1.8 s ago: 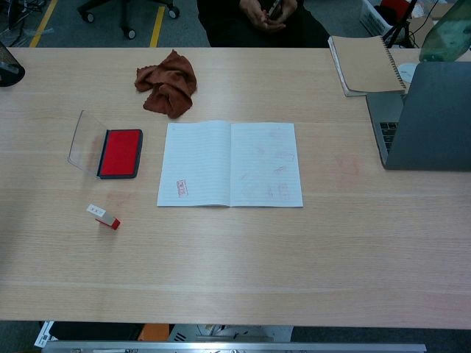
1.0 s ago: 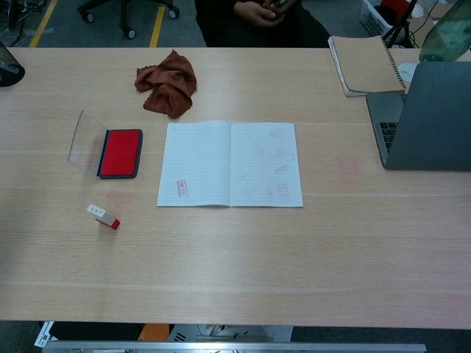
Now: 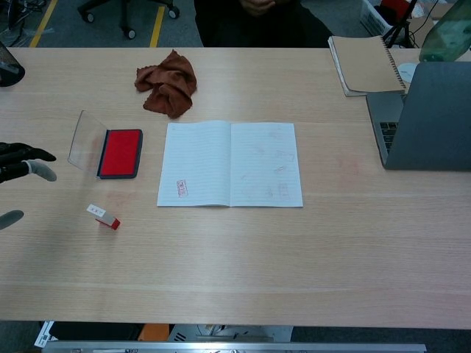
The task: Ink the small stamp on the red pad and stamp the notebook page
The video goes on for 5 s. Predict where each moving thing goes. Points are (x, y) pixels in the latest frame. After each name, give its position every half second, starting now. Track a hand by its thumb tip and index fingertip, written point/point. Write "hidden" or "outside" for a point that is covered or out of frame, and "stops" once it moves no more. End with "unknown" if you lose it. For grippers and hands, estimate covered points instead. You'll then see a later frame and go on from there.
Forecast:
silver robot hand: (23, 213)/(55, 179) (42, 218)/(73, 190) (47, 215)/(78, 186) (56, 215)/(84, 189) (71, 221)/(94, 201) (81, 223)/(103, 203) (86, 223)/(105, 208) (91, 222)/(107, 211) stops

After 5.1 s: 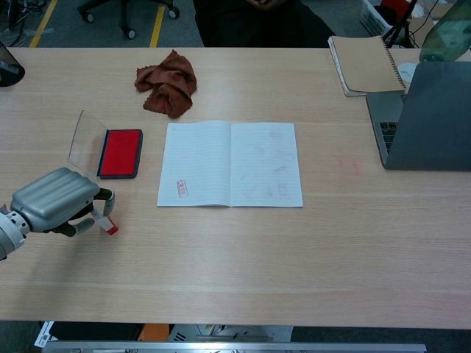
small white and red stamp: (105, 221) (102, 221) (107, 214) (124, 185) (142, 164) (132, 149) (118, 150) (116, 151) (115, 152) (118, 152) (136, 156)
silver robot hand: (93, 221)/(106, 215) (93, 221)/(104, 216) (98, 212)/(109, 209) (115, 183)/(126, 180) (136, 162)/(144, 159) (127, 147)/(136, 144) (114, 149)/(122, 146) (112, 150)/(120, 147) (111, 150)/(119, 148) (114, 152)/(122, 149) (130, 154)/(139, 150)
human hand on the left: outside outside outside outside outside outside outside (280, 4)/(283, 13) (287, 19)/(282, 32) (285, 37)/(279, 49) (276, 44)/(274, 50)
human hand on the right: (261, 6)/(248, 1) (262, 10)/(249, 4) (263, 12)/(249, 6) (263, 11)/(248, 5) (262, 10)/(247, 4) (262, 9)/(248, 3) (266, 7)/(253, 3) (285, 9)/(276, 13) (300, 18)/(287, 24) (309, 33)/(292, 37) (311, 44)/(297, 47)

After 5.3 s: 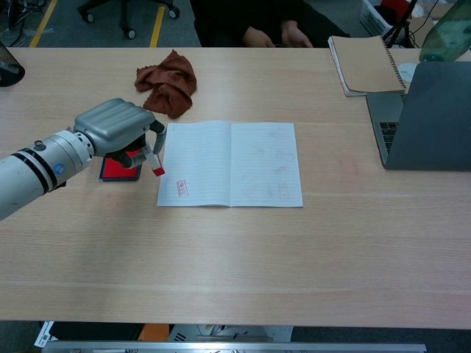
small white and red stamp: (154, 159) (172, 156) (178, 157) (177, 160) (177, 161) (177, 162) (166, 159) (135, 175) (125, 192) stops
silver robot hand: (146, 155)/(156, 152) (164, 153)/(173, 149) (172, 154)/(181, 150) (171, 158)/(180, 155) (171, 159)/(180, 156) (171, 160)/(180, 157) (159, 156)/(168, 153) (127, 173)/(137, 170) (116, 189)/(127, 187) (115, 193)/(125, 191) (115, 193)/(128, 188)

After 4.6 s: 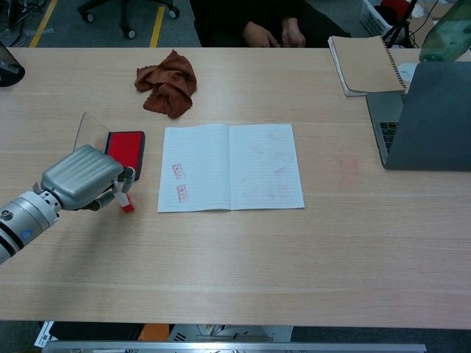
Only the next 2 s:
silver robot hand: (115, 193)/(125, 191) (115, 193)/(129, 187) (82, 159)/(100, 144) (57, 132)/(77, 110) outside

